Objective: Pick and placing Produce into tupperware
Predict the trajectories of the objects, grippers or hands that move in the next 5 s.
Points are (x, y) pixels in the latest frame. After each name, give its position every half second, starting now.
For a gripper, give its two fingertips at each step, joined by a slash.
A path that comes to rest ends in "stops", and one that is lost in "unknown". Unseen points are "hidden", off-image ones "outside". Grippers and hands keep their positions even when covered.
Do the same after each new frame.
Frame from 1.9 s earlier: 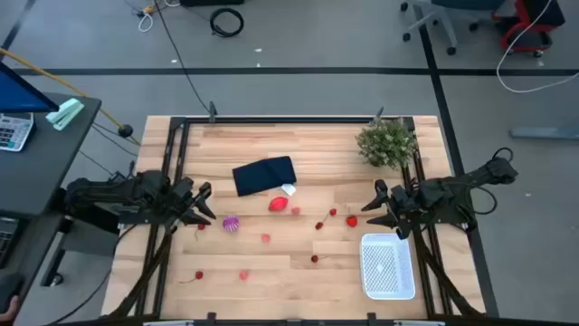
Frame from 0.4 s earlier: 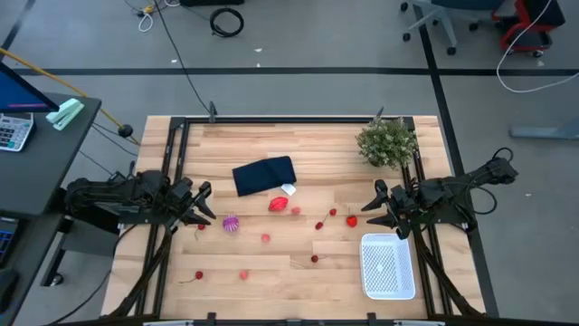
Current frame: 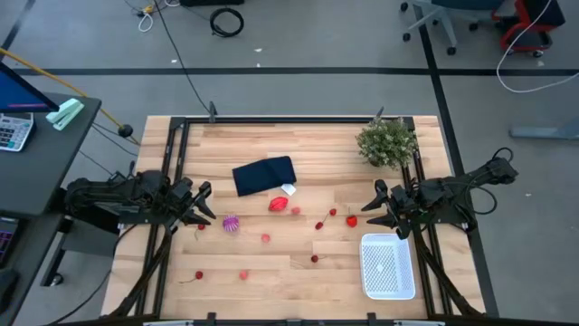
robot's left gripper: (215, 219)/(210, 224) (215, 219)/(210, 224) (215, 219)/(210, 224) (213, 217)/(209, 223) (221, 197)/(219, 203) (217, 180)/(216, 186) stops
robot's right gripper: (366, 223)/(361, 211) (366, 223)/(361, 211) (366, 223)/(361, 211) (366, 223)/(361, 211) (399, 191)/(394, 176) (345, 187)/(346, 171) (305, 185)/(306, 170) (306, 205)/(311, 193) (320, 194)/(328, 186) (320, 203)/(328, 195) (335, 204)/(346, 199)

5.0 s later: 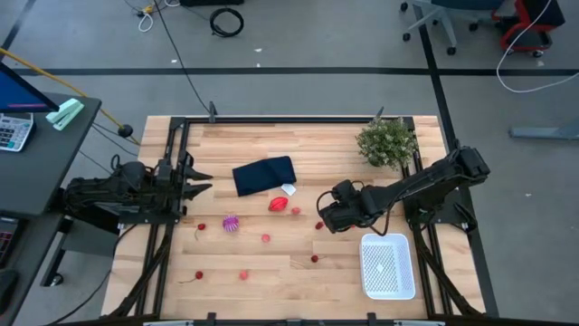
robot's right gripper: (335, 204)/(346, 199) (339, 206)/(350, 202) (343, 209)/(354, 206) (345, 208)/(351, 207) (345, 207)/(346, 207) (342, 215)/(343, 214) (375, 242)/(375, 242) (374, 258)/(374, 257) (365, 251)/(366, 251) (370, 264)/(376, 262) (364, 265)/(369, 263)

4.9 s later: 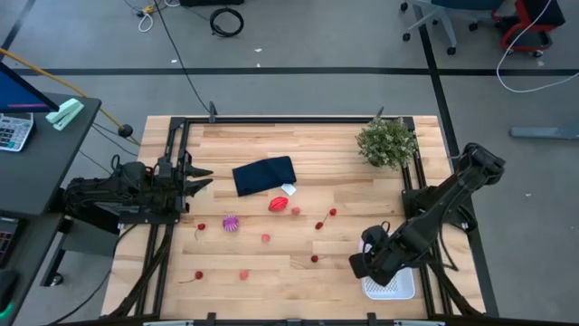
robot's right gripper: (367, 268)/(372, 266) (338, 220)/(342, 217) (329, 217)/(334, 215) (323, 218)/(328, 215) (323, 213)/(329, 210) (324, 213)/(330, 210) (321, 213)/(324, 212) (321, 212)/(321, 212) (311, 206)/(311, 206) (355, 238)/(355, 238) (381, 253)/(381, 253)

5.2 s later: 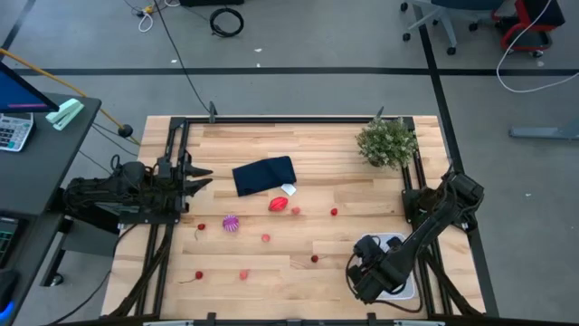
robot's right gripper: (370, 258)/(371, 257) (371, 256)/(376, 253) (375, 268)/(380, 265) (334, 243)/(337, 240) (318, 220)/(321, 217) (321, 207)/(329, 200) (330, 214)/(340, 208) (327, 212)/(337, 207) (328, 213)/(336, 209) (323, 214)/(329, 211) (312, 234)/(317, 229)

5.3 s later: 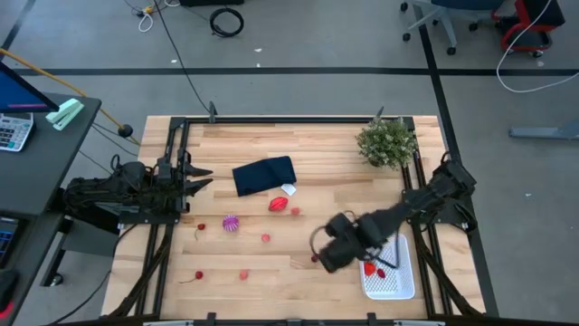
red strawberry: (369, 268) hidden (379, 281) (378, 282) stops
robot's right gripper: (341, 253)/(347, 248) (382, 262)/(390, 259) (373, 255)/(382, 252) (375, 263)/(388, 258) (354, 262)/(364, 255) (314, 259)/(319, 248) (310, 266)/(314, 256) (312, 267)/(316, 257) (318, 268)/(321, 258) (316, 265)/(318, 260) (329, 255)/(331, 249)

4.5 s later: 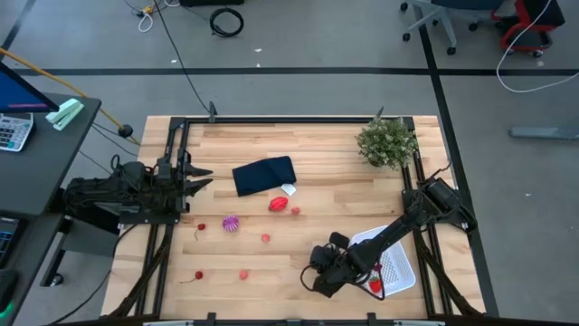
robot's left gripper: (213, 173)/(213, 179) (213, 173)/(213, 179) (213, 173)/(213, 180) (213, 172)/(213, 179) (213, 172)/(213, 179) (213, 172)/(212, 179) (220, 175)/(220, 182) (233, 161)/(235, 170) (263, 181)/(266, 189) (278, 195)/(280, 203) (280, 195)/(283, 206)
robot's right gripper: (316, 265)/(318, 260) (329, 255)/(331, 249) (361, 251)/(366, 248) (373, 257)/(378, 254) (370, 259)/(381, 254) (341, 227)/(348, 222) (314, 222)/(321, 214) (314, 208)/(321, 199) (315, 206)/(323, 198) (317, 222)/(325, 213) (322, 236)/(329, 227)

